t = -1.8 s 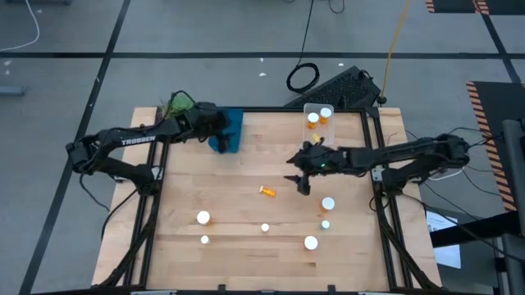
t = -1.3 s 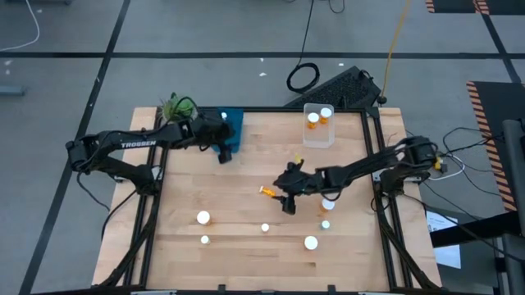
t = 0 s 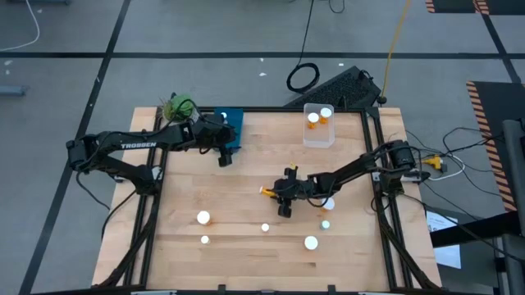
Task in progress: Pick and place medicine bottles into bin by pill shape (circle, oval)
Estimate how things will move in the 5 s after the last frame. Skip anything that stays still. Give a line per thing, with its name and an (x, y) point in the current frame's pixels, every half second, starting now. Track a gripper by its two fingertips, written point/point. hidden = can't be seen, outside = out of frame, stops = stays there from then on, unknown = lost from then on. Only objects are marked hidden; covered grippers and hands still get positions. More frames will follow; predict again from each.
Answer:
small orange pill bottle: (267, 192) (269, 188) (268, 179) (269, 175) (271, 173) (271, 173) (269, 173) (262, 165) (250, 146) (237, 127) (232, 121)
robot's left gripper: (238, 135)/(241, 147) (240, 139)/(242, 151) (246, 155)/(246, 168) (260, 163)/(258, 182) (267, 163)/(266, 180) (269, 165)/(268, 176) (269, 168)/(268, 177) (257, 157)/(257, 165) (233, 122)/(235, 129) (229, 116)/(232, 121) (233, 118)/(236, 123)
robot's right gripper: (272, 194)/(273, 188) (271, 191)/(272, 185) (271, 181)/(272, 176) (271, 179)/(272, 173) (273, 177)/(274, 171) (273, 178)/(274, 172) (273, 178)/(274, 171) (274, 180)/(277, 164) (281, 176)/(284, 162) stops

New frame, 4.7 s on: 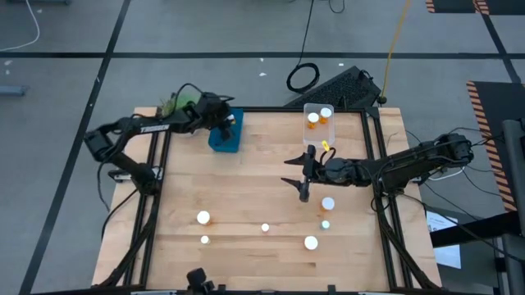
robot's left gripper: (230, 115)/(233, 120) (234, 118)/(236, 124) (232, 117)/(235, 123) (232, 119)/(235, 124) (232, 118)/(234, 124) (229, 115)/(234, 124) (231, 113)/(235, 123) (237, 124)/(239, 135) (229, 146)/(230, 156) (217, 180)/(216, 192) (204, 202)/(203, 215)
robot's right gripper: (282, 176)/(285, 162) (282, 177)/(286, 163) (282, 178)/(286, 163) (282, 178)/(285, 163) (282, 178)/(285, 163) (282, 178)/(285, 163) (282, 178)/(285, 163) (284, 181)/(287, 167) (290, 182)/(292, 168) stops

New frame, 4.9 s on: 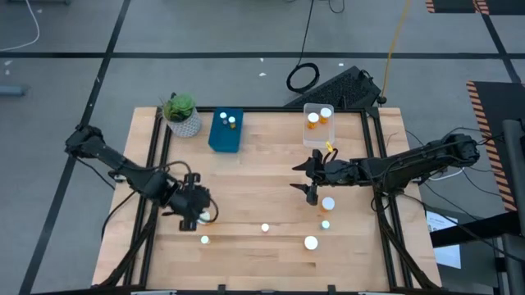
large orange pill bottle: (204, 218) (204, 218) (204, 218) (204, 218) (205, 216) (211, 209) (225, 192) (239, 175) (244, 173) stops
robot's left gripper: (206, 199)/(205, 211) (200, 205)/(200, 225) (198, 210)/(199, 229) (203, 208)/(204, 227) (207, 208)/(207, 223) (213, 202)/(213, 215) (234, 174)/(234, 187) (243, 164)/(243, 177) (246, 164)/(245, 178) stops
robot's right gripper: (290, 182)/(292, 168) (295, 184)/(297, 170) (310, 176)/(313, 162) (309, 176)/(313, 163) (309, 176)/(313, 163) (299, 177)/(302, 163) (273, 177)/(276, 163) (251, 179)/(256, 162) (246, 179)/(250, 164) stops

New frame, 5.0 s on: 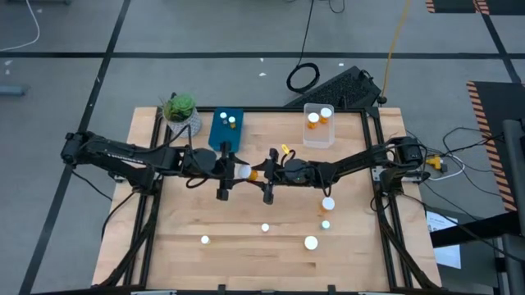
large orange pill bottle: (248, 173) (249, 172) (254, 169) (260, 164) stops
robot's left gripper: (249, 164)/(248, 178) (246, 160)/(246, 182) (234, 152)/(237, 172) (254, 159)/(255, 178) (260, 157)/(262, 174) (262, 161)/(262, 174) (262, 160)/(262, 177) (264, 159)/(264, 174) (264, 156)/(265, 173) (269, 158)/(269, 175) (269, 161)/(268, 172)
robot's right gripper: (247, 178)/(249, 168) (247, 178)/(249, 168) (254, 173)/(256, 163) (256, 169)/(259, 159) stops

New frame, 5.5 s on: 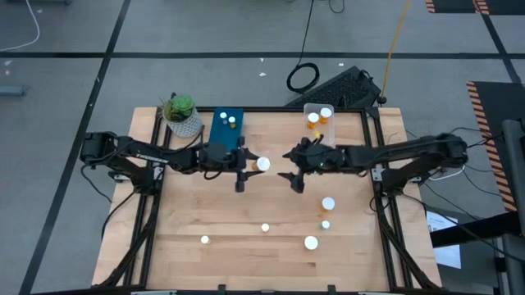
large orange pill bottle: (261, 165) (260, 165) (258, 166) (258, 166) (258, 166) (268, 160) (285, 150) (317, 116) (317, 120) (322, 122) (322, 125)
robot's right gripper: (278, 172)/(283, 156) (266, 171)/(269, 153) (259, 171)/(263, 152) (259, 173)/(261, 156) (259, 170)/(261, 157) (263, 169)/(264, 157) (286, 155)/(288, 143) (314, 124)/(318, 115) (319, 130)/(324, 122) stops

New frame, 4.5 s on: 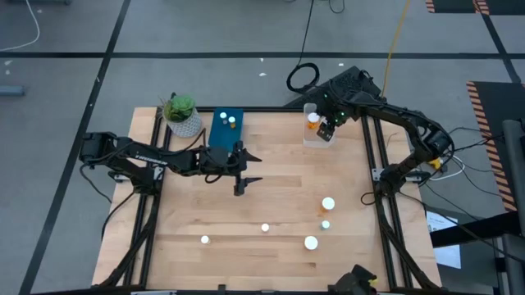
robot's right gripper: (322, 128)/(327, 121) (321, 130)/(325, 123) (322, 129)/(328, 119) (323, 128)/(330, 118) (318, 145)/(325, 133) (317, 185)/(322, 170) (324, 205)/(326, 190) (325, 210)/(327, 195) (326, 214)/(327, 196) (326, 213)/(328, 197) (325, 206)/(326, 196)

